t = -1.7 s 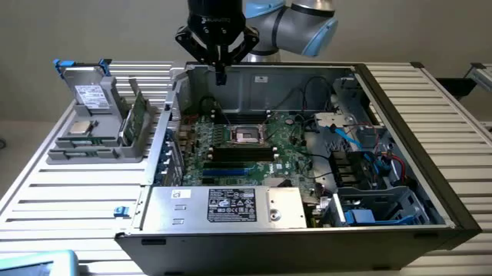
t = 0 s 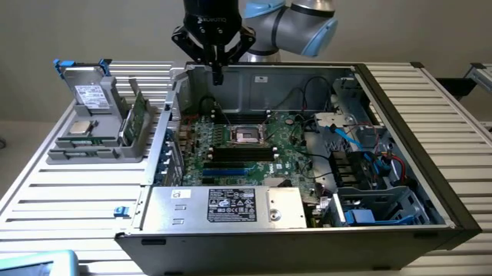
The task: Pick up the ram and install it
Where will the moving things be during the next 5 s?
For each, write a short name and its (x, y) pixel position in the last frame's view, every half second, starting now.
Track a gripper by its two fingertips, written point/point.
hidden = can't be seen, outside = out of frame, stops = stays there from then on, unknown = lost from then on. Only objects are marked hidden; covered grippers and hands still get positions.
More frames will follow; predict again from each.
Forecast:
gripper: (219, 80)/(218, 80) (213, 79)/(212, 79) (207, 79)/(206, 79) (196, 79)/(196, 79) (183, 79)/(182, 79) (170, 79)/(170, 79) (157, 80)/(157, 80) (144, 80)/(144, 80) (132, 79)/(131, 79) (120, 77)/(120, 77) (109, 76)/(108, 76)

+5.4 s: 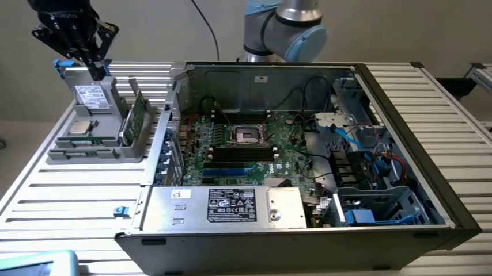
gripper: (100, 76)/(99, 76) (88, 76)/(88, 76) (77, 78)/(76, 78) (65, 80)/(65, 80) (56, 81)/(56, 81) (58, 80)/(57, 80) stops

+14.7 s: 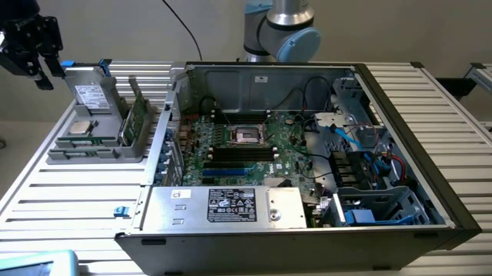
gripper: (58, 77)/(47, 87) (59, 79)/(48, 91) (57, 82)/(46, 94) (57, 84)/(47, 96) (60, 87)/(49, 99) (64, 91)/(54, 103) (67, 96)/(57, 108) (68, 101)/(58, 113) (71, 105)/(61, 117) (74, 110)/(65, 122) (76, 114)/(67, 126)

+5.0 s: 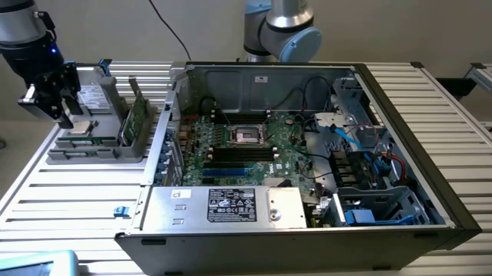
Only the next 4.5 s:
gripper: (76, 114)/(67, 126) (77, 118)/(68, 130) (79, 121)/(70, 134) (81, 125)/(72, 137) (82, 128)/(74, 140) (84, 132)/(76, 144) (86, 134)/(78, 147) (87, 138)/(79, 151) (89, 141)/(81, 153) (90, 143)/(83, 156)

